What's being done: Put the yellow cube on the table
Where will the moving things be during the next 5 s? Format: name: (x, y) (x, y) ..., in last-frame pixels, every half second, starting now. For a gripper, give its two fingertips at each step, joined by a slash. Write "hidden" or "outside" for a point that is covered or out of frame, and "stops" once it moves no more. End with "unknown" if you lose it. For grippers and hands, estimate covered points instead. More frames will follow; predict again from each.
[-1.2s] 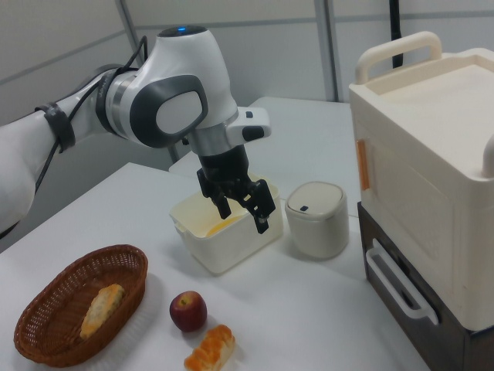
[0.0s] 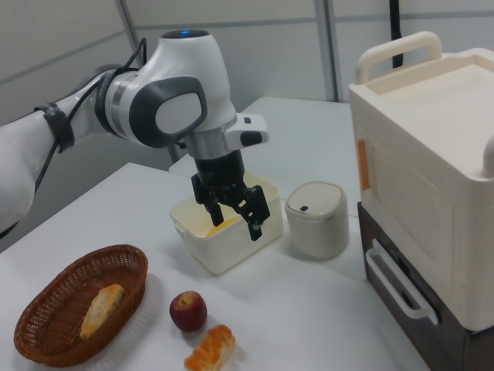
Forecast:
gripper: (257, 238)/(222, 225) (253, 240)/(218, 227) (233, 266)/(196, 251) (221, 319)/(181, 304) (224, 335)/(184, 319) (240, 313)/(200, 300) (255, 311)/(214, 296) (300, 359)/(257, 333) outside outside outside

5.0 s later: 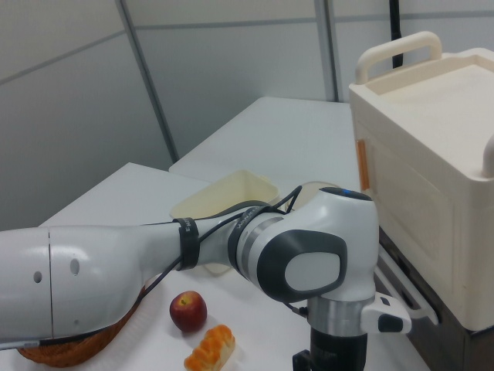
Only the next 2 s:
gripper: outside outside (297, 347)/(272, 337) (263, 312)/(237, 304) (271, 290)/(230, 281)

